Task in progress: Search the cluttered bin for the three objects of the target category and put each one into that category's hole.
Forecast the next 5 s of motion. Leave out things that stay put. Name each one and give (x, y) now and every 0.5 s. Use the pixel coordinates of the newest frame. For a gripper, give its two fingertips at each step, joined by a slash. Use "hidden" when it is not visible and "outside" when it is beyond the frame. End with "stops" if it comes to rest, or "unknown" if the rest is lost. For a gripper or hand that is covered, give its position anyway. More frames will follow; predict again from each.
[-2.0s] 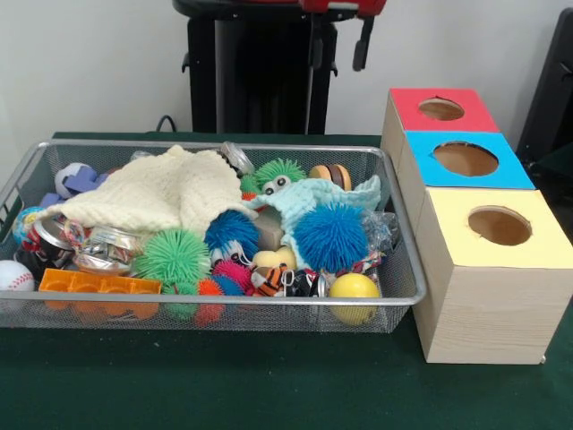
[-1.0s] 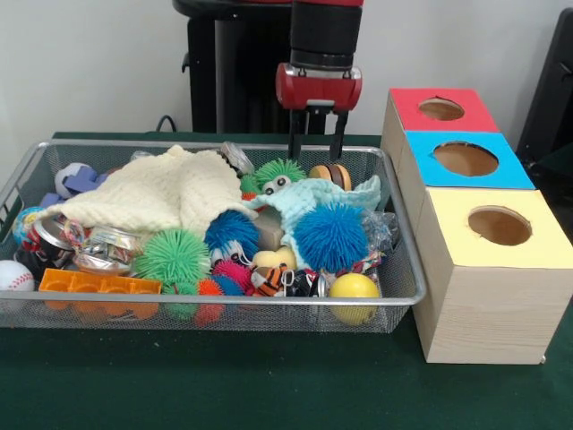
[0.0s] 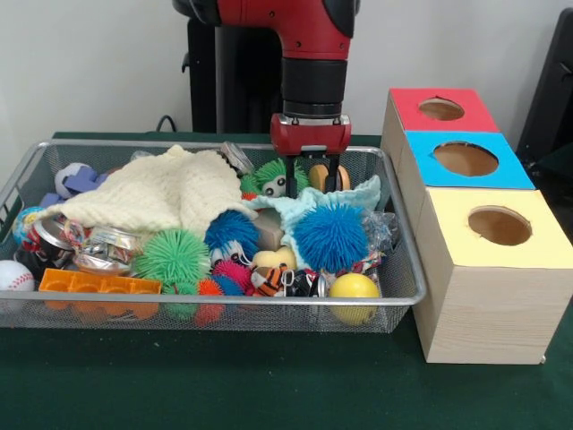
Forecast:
light blue cloth: (313, 211) (313, 212) (308, 210) (290, 202) (276, 196) (258, 198) (244, 189) (161, 196) (112, 191) (121, 246) (121, 246)
gripper: (321, 200)/(294, 201) (311, 208)/(300, 209) (290, 211)/(290, 211) (247, 200)/(247, 200) (217, 185)/(217, 185) (209, 178)/(209, 178) (186, 161)/(186, 161) (136, 139)/(136, 139) (96, 127)/(92, 128) (108, 114)/(68, 125) (206, 137)/(169, 147)

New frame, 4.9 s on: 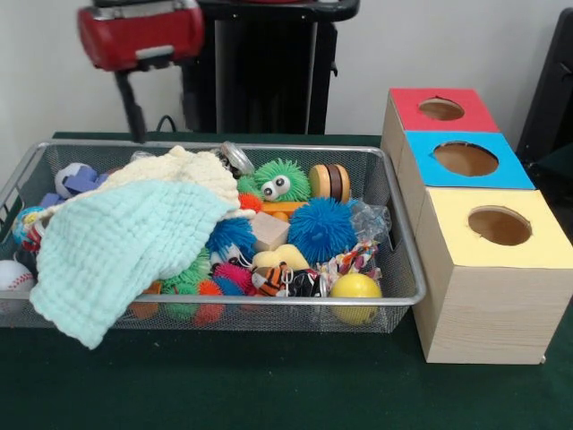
gripper: (150, 122)/(111, 133) (309, 151)/(273, 161) (384, 157)/(350, 166) (350, 179)/(317, 185) (325, 207)/(293, 212) (333, 197)/(300, 199) (340, 197)/(305, 198) (318, 212)/(285, 212) (355, 219)/(321, 219) (404, 235)/(370, 235) (378, 270)/(346, 269)

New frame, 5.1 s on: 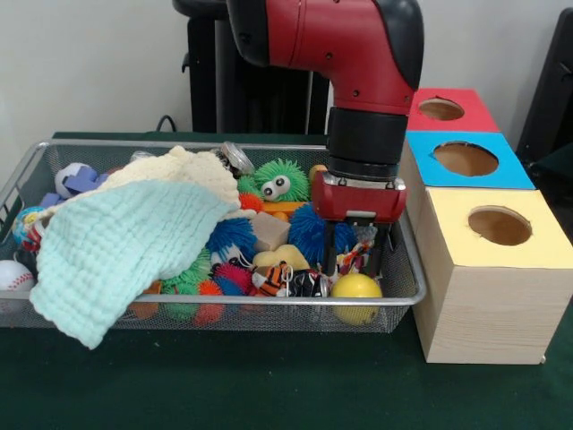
gripper: (363, 275)/(331, 274) (360, 268)/(329, 267) (361, 252)/(330, 251) (360, 254)/(330, 254) (367, 276)/(335, 276) (345, 273)/(345, 273) (355, 252)/(355, 252) (375, 243)/(341, 242) (377, 246)/(343, 245) (378, 263)/(346, 263) (363, 268)/(333, 267)

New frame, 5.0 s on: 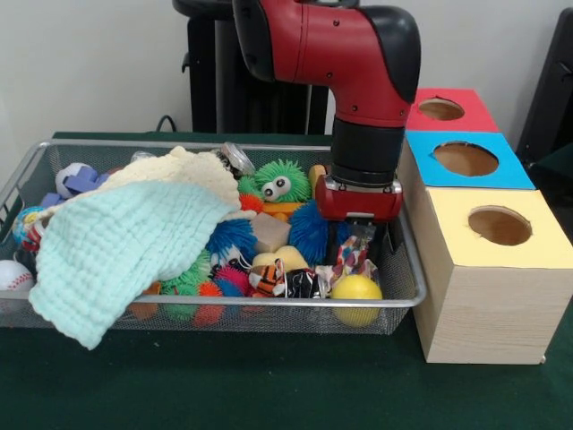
crumpled multicolored paper: (348, 266) (344, 267) (349, 253) (364, 226) (384, 203) (415, 184) (447, 182) (481, 185) (497, 197) (516, 193) (526, 190)
blue spiky ball: (320, 231) (317, 231) (320, 230) (323, 240) stops
yellow smiley ball: (356, 300) (356, 300) (356, 300) (355, 300) (363, 298) (366, 294) (368, 286) stops
gripper: (363, 268)/(333, 267) (343, 263)/(338, 263) (345, 247)/(345, 247) (361, 221)/(361, 221) (377, 196)/(377, 196) (412, 176)/(412, 176) (443, 174)/(443, 174) (476, 176)/(476, 176) (491, 190)/(491, 190) (510, 190)/(510, 190) (526, 188)/(526, 188)

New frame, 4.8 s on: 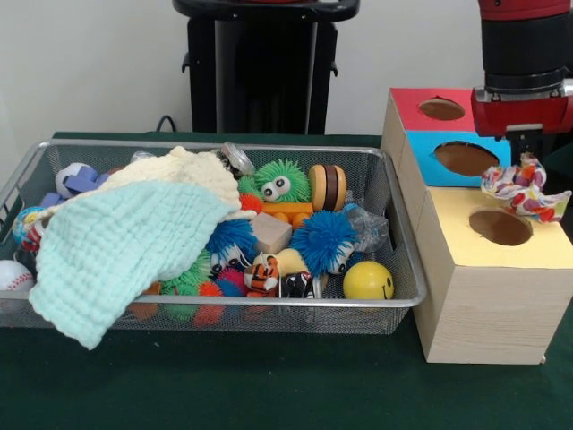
crumpled multicolored paper: (525, 190) (529, 189) (536, 186) (533, 193) (522, 201) (484, 215) (483, 212) (494, 208) stops
gripper: (521, 189)/(521, 189) (527, 188)/(527, 188) (532, 186)/(532, 186) (534, 190)/(534, 190) (514, 202)/(514, 202) (473, 217)/(473, 217) (473, 214)/(473, 214) (485, 207)/(485, 207) (485, 207)/(485, 207) (490, 207)/(490, 207) (493, 209)/(493, 209)

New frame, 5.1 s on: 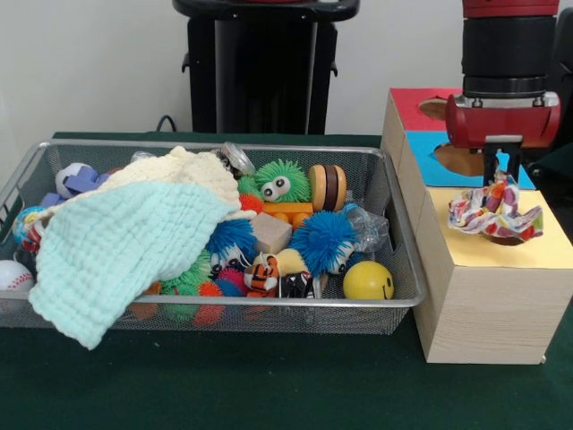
gripper: (492, 209)/(492, 209) (506, 208)/(468, 208) (506, 207)/(468, 207) (513, 187)/(476, 188) (528, 163)/(491, 164) (547, 155)/(505, 156) (552, 129)/(550, 130) (552, 123)/(552, 123) (531, 132)/(531, 132) (515, 149)/(515, 149) (514, 153)/(514, 153)

